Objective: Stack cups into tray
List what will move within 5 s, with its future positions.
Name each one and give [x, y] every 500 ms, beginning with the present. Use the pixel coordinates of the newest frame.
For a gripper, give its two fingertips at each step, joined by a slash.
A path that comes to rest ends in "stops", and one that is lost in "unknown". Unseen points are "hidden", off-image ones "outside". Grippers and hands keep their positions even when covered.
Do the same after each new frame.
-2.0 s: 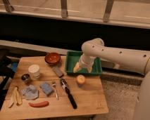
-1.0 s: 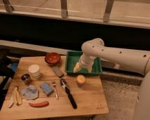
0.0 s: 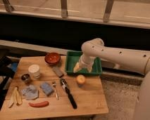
robot's right gripper: [76, 71]/[90, 71] [69, 67]/[83, 66] [56, 65]/[69, 62] [57, 66]/[70, 63] [49, 72]/[62, 68] [35, 75]/[49, 70] [25, 79]/[39, 73] [27, 79]/[41, 73] [23, 81]/[37, 74] [7, 82]/[22, 74] outside/[15, 76]

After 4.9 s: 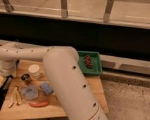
small metal cup: [26, 79] [26, 79] [26, 79] [26, 79] [26, 79] [26, 79] [25, 81] [23, 80] [20, 76] [18, 73] [23, 66]
robot's right gripper: outside/[15, 76] [1, 86]/[15, 76] [7, 85]/[21, 76] [13, 85]/[27, 78] [14, 84]/[27, 77] [14, 86]/[27, 79] [18, 85]/[24, 81] [21, 83]/[22, 82] [17, 79]/[18, 79] [14, 74]/[15, 73] [21, 66]/[22, 65]

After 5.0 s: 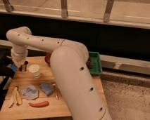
small metal cup: [23, 66] [33, 63] [31, 65] [32, 65] [32, 67] [33, 68] [33, 70] [33, 71] [33, 71] [33, 71] [32, 73]
white paper cup: [35, 71] [35, 71] [35, 71] [35, 71] [34, 71] [34, 71] [33, 71] [33, 71] [33, 71] [33, 71] [32, 73]
robot's right gripper: [21, 66]/[22, 65] [30, 63]/[31, 62] [29, 65]/[30, 64] [29, 65]/[30, 65] [27, 69]/[33, 65] [24, 71]/[37, 64] [25, 72]/[37, 65] [24, 73]/[36, 66] [19, 75]/[32, 68] [19, 78]/[32, 71] [24, 79]/[31, 75]

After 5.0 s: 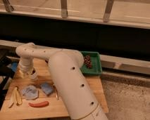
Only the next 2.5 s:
small metal cup: [32, 73] [31, 74] [31, 70] [34, 64] [44, 58] [46, 57]
white paper cup: [32, 73] [31, 75] [31, 70] [33, 65] [44, 59] [46, 58]
robot's right gripper: [24, 79]/[31, 75] [27, 76]/[28, 76] [26, 73]/[27, 73] [30, 65]/[31, 65] [41, 58]/[42, 58] [44, 58]/[45, 57]

